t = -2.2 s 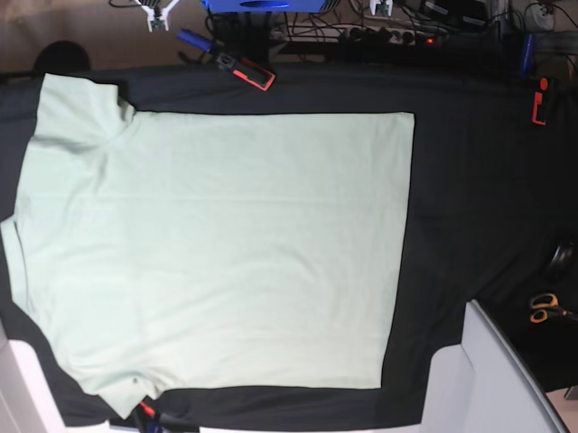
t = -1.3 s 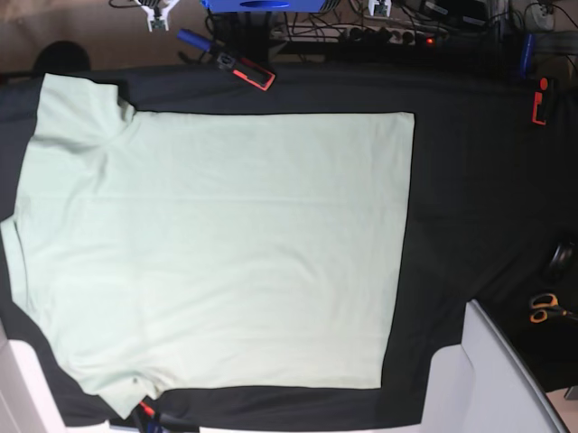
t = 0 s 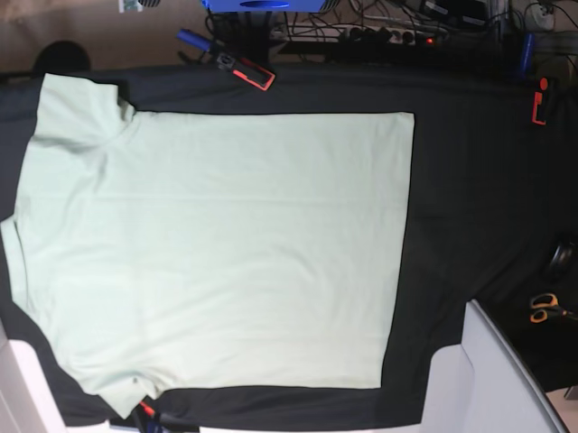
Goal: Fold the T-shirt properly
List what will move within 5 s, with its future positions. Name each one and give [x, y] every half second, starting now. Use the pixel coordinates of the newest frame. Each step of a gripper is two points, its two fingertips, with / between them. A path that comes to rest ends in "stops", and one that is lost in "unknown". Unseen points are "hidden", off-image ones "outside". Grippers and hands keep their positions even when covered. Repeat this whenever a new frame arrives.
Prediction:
robot's left gripper: outside [491, 10]/[491, 10] [515, 84]/[514, 84] [523, 100]/[523, 101] [509, 113]/[509, 113] [509, 112]/[509, 112] [509, 112]/[508, 112] [507, 109]/[507, 109] [486, 118]/[461, 120] [470, 112]/[444, 119] [432, 115]/[405, 120]
robot's right gripper: outside [94, 10]/[94, 10] [75, 92]/[74, 92] [38, 126]/[38, 126] [43, 101]/[30, 93] [56, 105]/[35, 91] [56, 101]/[43, 91] [66, 101]/[61, 98] stops

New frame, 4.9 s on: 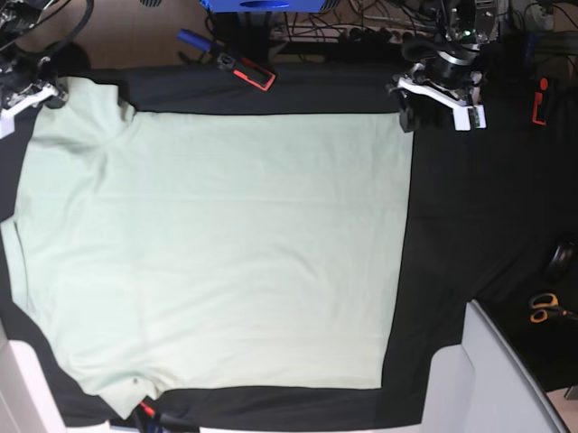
pale green T-shirt: [205, 244] [205, 244] [205, 244] [205, 244] [205, 246] [204, 248] [202, 262] [201, 272] [202, 282] [203, 290] [204, 297]
robot's left gripper: [433, 119]/[406, 123] [410, 125]/[382, 128] [391, 124]/[389, 125] [390, 124]/[388, 124] [389, 128]/[387, 128] [380, 156]/[378, 156] [395, 183]/[393, 183] [393, 206]/[391, 206] [394, 228]/[393, 229] [396, 253]/[395, 253] [398, 262]/[396, 262]
robot's right gripper: [65, 98]/[65, 98] [65, 98]/[64, 98] [65, 98]/[64, 98] [69, 98]/[69, 98] [56, 118]/[56, 118] [46, 140]/[46, 140] [44, 172]/[43, 172] [55, 199]/[55, 199] [58, 231]/[57, 231] [63, 259]/[63, 259] [53, 278]/[52, 278]

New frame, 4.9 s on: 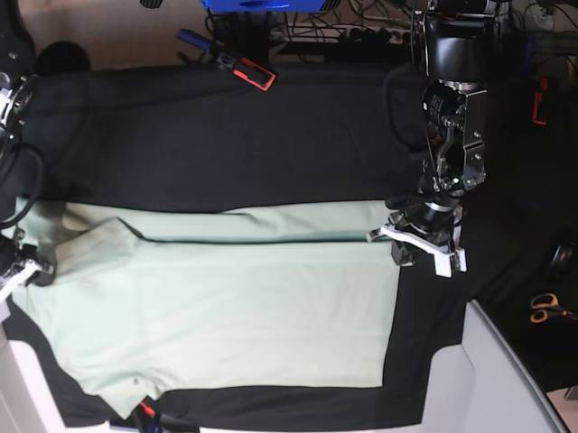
robot's left gripper: [397, 255]/[395, 255] [398, 273]/[397, 274] [399, 271]/[397, 272] [398, 272]/[396, 272] [399, 286]/[397, 286] [398, 281]/[396, 282] [435, 309]/[407, 318] [451, 222]/[422, 230] [435, 186]/[406, 193] [417, 178]/[389, 185] [412, 197]/[380, 208]
robot's right gripper: [54, 276]/[53, 275] [59, 281]/[59, 281] [63, 296]/[63, 296] [72, 303]/[72, 303] [73, 305]/[72, 305] [76, 313]/[76, 313] [78, 325]/[53, 318] [4, 242]/outside [32, 232]/[26, 207] [32, 247]/[28, 222] [38, 238]/[37, 235]

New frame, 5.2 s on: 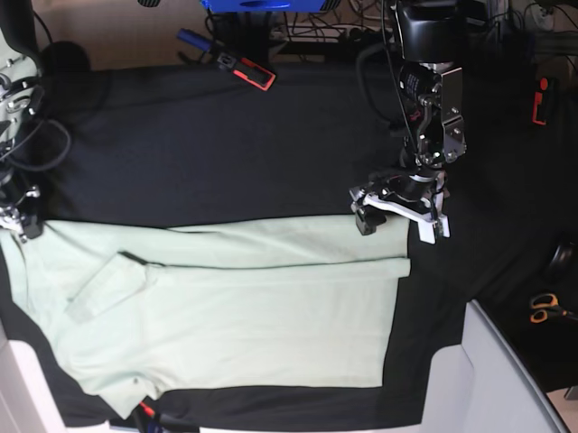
pale green T-shirt: [206, 302] [206, 303] [205, 302] [207, 294] [211, 269] [216, 241] [221, 203] [226, 190] [231, 184] stops
robot's left gripper: [401, 209]/[362, 222] [393, 226]/[356, 242] [365, 230]/[364, 231] [369, 214]/[367, 214] [396, 182]/[395, 183] [407, 152]/[406, 152] [420, 117]/[418, 117] [439, 93]/[438, 93] [436, 95]/[435, 95] [495, 70]/[472, 81] [552, 98]/[529, 113]
robot's right gripper: [38, 236]/[37, 235] [38, 236]/[38, 234] [38, 236]/[38, 235] [37, 221]/[37, 220] [27, 200]/[26, 199] [34, 168]/[33, 167] [35, 128]/[34, 127] [37, 112]/[37, 112] [38, 113]/[37, 112] [43, 117]/[35, 103] outside

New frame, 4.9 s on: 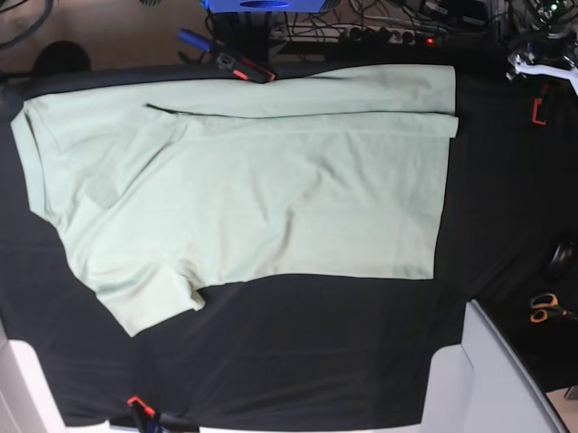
robot's left gripper: [553, 76]/[531, 91] [503, 160]/[482, 166] [521, 145]/[520, 146] [541, 141]/[541, 141] [541, 138]/[541, 138] [541, 137]/[541, 137] [540, 137]/[540, 137] [540, 136]/[539, 136] [537, 133]/[536, 134] [538, 145]/[537, 145] [546, 173]/[530, 178]
robot's right gripper: outside [24, 200]/[7, 191] [94, 131]/[90, 129] [147, 116]/[123, 110] [152, 114]/[139, 111] [157, 126]/[156, 126] [156, 163]/[156, 163] [161, 198]/[160, 198] [169, 215]/[152, 206] [97, 273]/[72, 271] [81, 269]/[60, 264]

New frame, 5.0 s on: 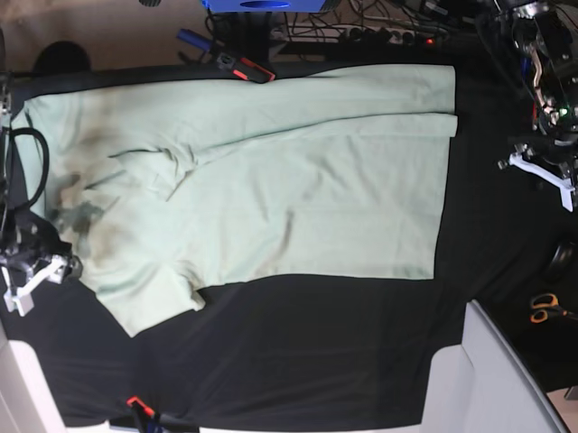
robot's left gripper: [546, 173]/[530, 178] [548, 170]/[531, 175] [547, 170]/[531, 174] [526, 206]/[496, 213] [475, 252]/[443, 262] [454, 252]/[424, 266] [433, 259]/[402, 273] [422, 260]/[420, 260] [437, 259]/[436, 259] [443, 253]/[442, 254] [442, 253]/[441, 253]
robot's right gripper: [81, 269]/[60, 264] [100, 268]/[71, 259] [84, 264]/[80, 262] [80, 261]/[79, 261] [83, 260]/[82, 260] [91, 259]/[90, 258] [92, 259]/[90, 258] [91, 259]/[90, 258] [88, 269]/[87, 269] [69, 276]/[68, 276] [66, 257]/[65, 256]

